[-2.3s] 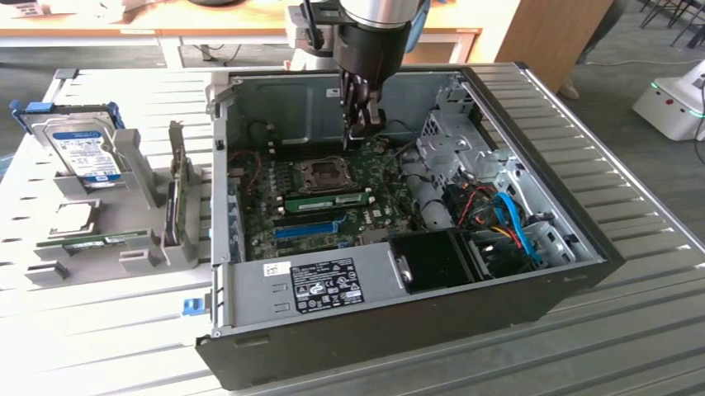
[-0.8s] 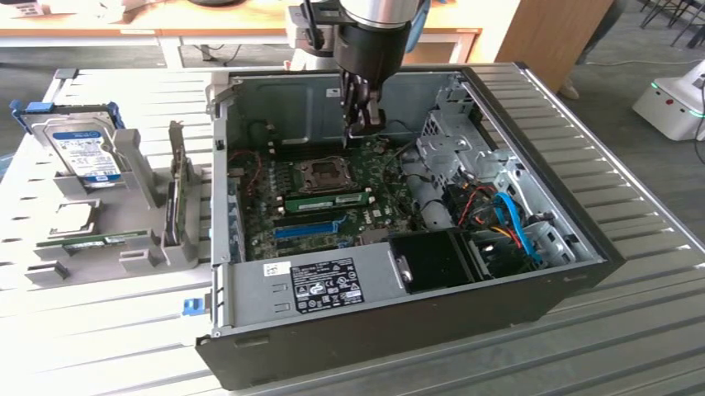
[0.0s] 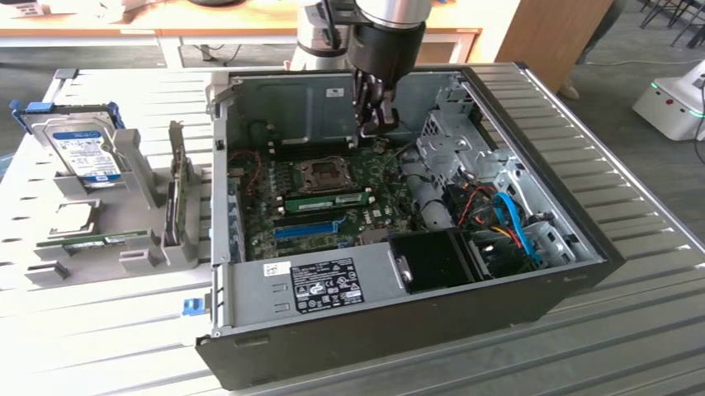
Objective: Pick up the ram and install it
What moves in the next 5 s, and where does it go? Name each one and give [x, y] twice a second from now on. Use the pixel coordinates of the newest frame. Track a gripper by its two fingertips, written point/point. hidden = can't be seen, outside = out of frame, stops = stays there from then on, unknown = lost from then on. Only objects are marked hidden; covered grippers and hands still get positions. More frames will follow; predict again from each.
black robot gripper: [357, 147]/[357, 143] [364, 147]/[364, 143] [367, 147]/[367, 143] [367, 149]/[367, 144] [366, 152]/[366, 148] [365, 156]/[365, 152] [365, 160]/[365, 155] [365, 164]/[365, 160] [365, 166]/[365, 162] stops

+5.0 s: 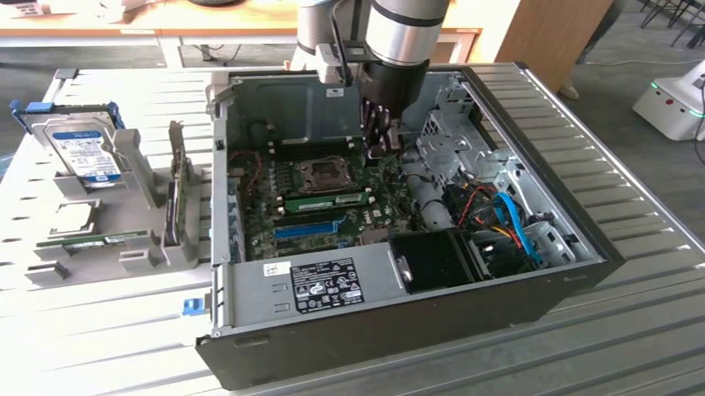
black robot gripper: [365, 171]/[365, 166] [363, 173]/[363, 168] [363, 175]/[363, 171] [363, 178]/[363, 174] [362, 182]/[362, 177] [362, 184]/[362, 180] [361, 186]/[361, 182] [361, 189]/[361, 185] stops

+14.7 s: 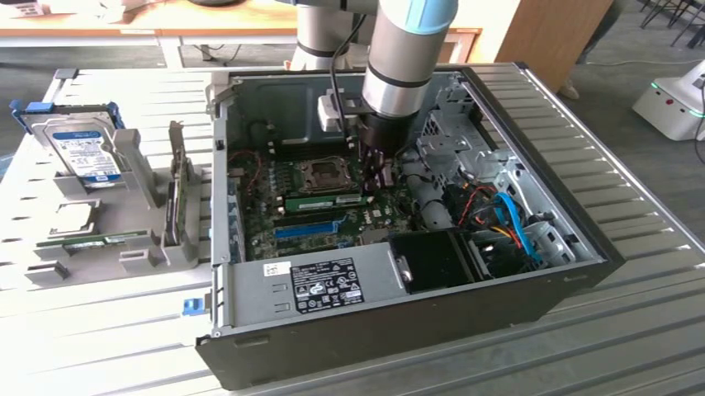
black robot gripper: [365, 199]/[365, 195] [365, 199]/[365, 195] [365, 199]/[365, 195] [365, 198]/[365, 194] [365, 197]/[365, 192] [365, 194]/[365, 190] [365, 191]/[365, 186] [366, 187]/[366, 183] stops

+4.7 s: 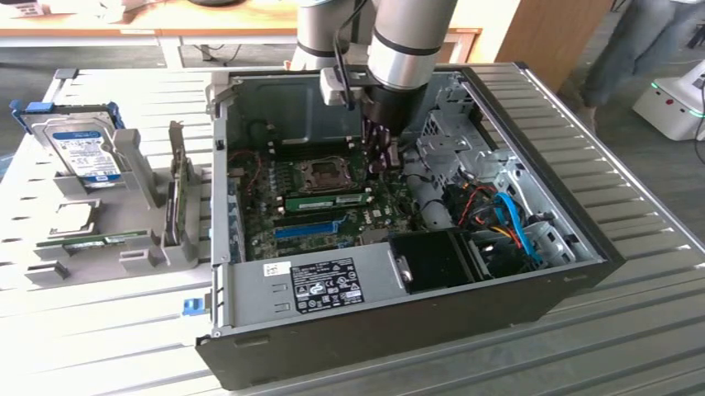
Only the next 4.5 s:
black robot gripper: [367, 184]/[367, 179] [363, 184]/[363, 180] [360, 185]/[360, 180] [353, 185]/[353, 180] [346, 185]/[346, 181] [337, 186]/[337, 181] [328, 187]/[328, 183] [321, 188]/[321, 183] [315, 189]/[315, 184] [311, 189]/[311, 185]

